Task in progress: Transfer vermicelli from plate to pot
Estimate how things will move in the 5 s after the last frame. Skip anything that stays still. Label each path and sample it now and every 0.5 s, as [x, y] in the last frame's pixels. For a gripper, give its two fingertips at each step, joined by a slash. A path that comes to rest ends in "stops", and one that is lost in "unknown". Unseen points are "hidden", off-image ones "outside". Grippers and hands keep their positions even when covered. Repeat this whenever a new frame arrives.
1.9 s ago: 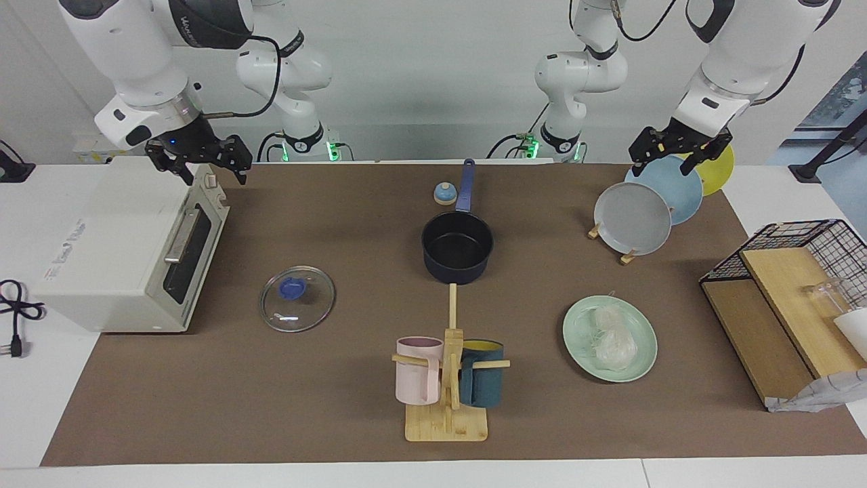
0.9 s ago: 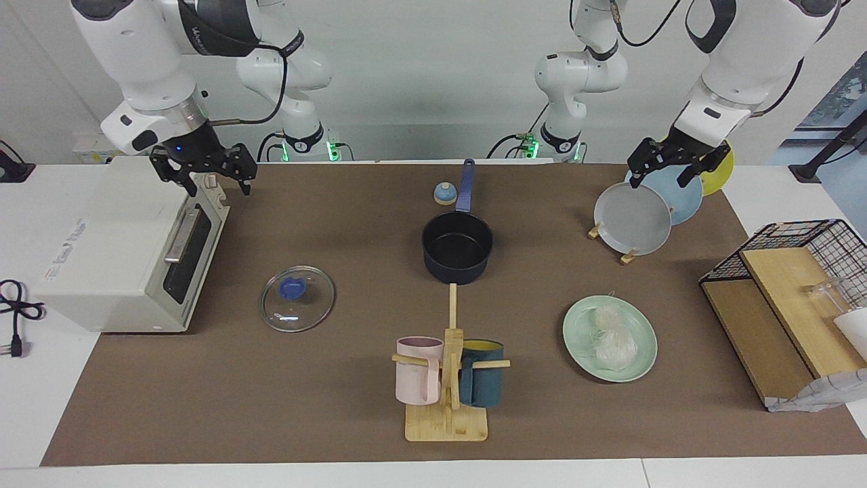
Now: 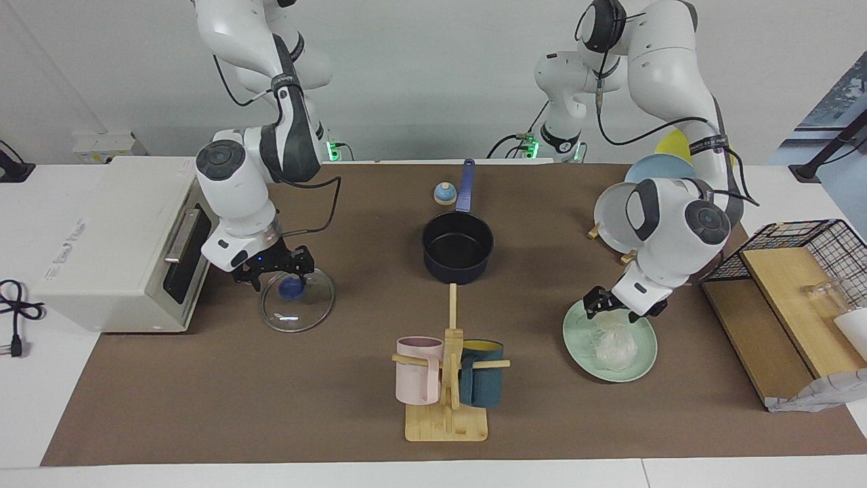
white vermicelli bundle: [614, 339] [614, 340] [615, 343] [614, 322] [576, 255] [491, 219] [469, 233] [470, 242] [465, 248] stops
glass lid with blue knob: [298, 298] [298, 298] [298, 298] [298, 298] [297, 296] [298, 280] [309, 253] [329, 244] [340, 242] [383, 236] [442, 230]
robot's left gripper: [593, 317]/[632, 320] [586, 318]/[624, 325] [598, 323]/[613, 326] [610, 307]/[619, 309] [563, 220]/[573, 220] [472, 195]/[482, 196] [459, 215]/[468, 215] [460, 226]/[468, 226] [455, 224]/[477, 224] [546, 205]/[586, 204] [603, 201]/[646, 200]
robot's right gripper: [260, 288]/[303, 283] [273, 295]/[312, 290] [274, 296]/[312, 291] [279, 296]/[310, 292] [280, 295]/[307, 292] [280, 278]/[308, 273] [287, 247]/[317, 240] [317, 237]/[347, 233] [320, 236]/[350, 232] [362, 231]/[391, 228] [429, 219]/[456, 217]

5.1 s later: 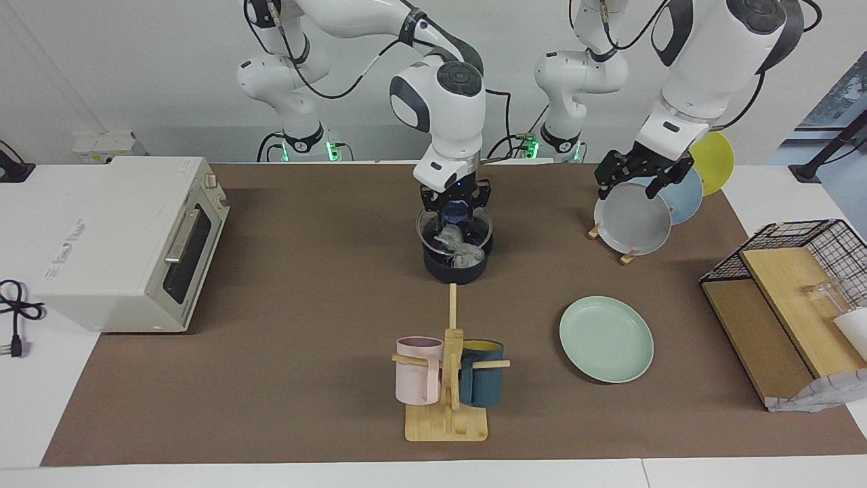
robot's left gripper: [605, 197]/[648, 196] [606, 190]/[650, 189] [623, 186]/[669, 183] [627, 185]/[673, 182] [623, 185]/[667, 182] stops
robot's right gripper: [439, 220]/[466, 217] [448, 226]/[474, 224] [450, 233]/[475, 231] [447, 236]/[473, 234] [445, 235]/[471, 234] [445, 235]/[470, 233] [444, 235]/[470, 233] [434, 237]/[471, 236] [363, 235]/[407, 236] [240, 195]/[290, 197] [200, 195]/[249, 195]

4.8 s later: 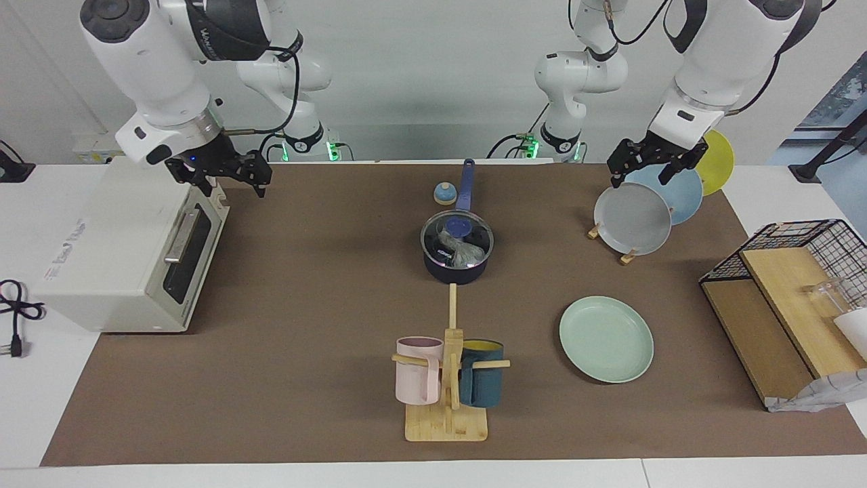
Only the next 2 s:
robot's right gripper: [214, 192]/[263, 193] [204, 189]/[252, 188] [201, 185]/[249, 183] [186, 185]/[235, 185] [185, 186]/[235, 185]

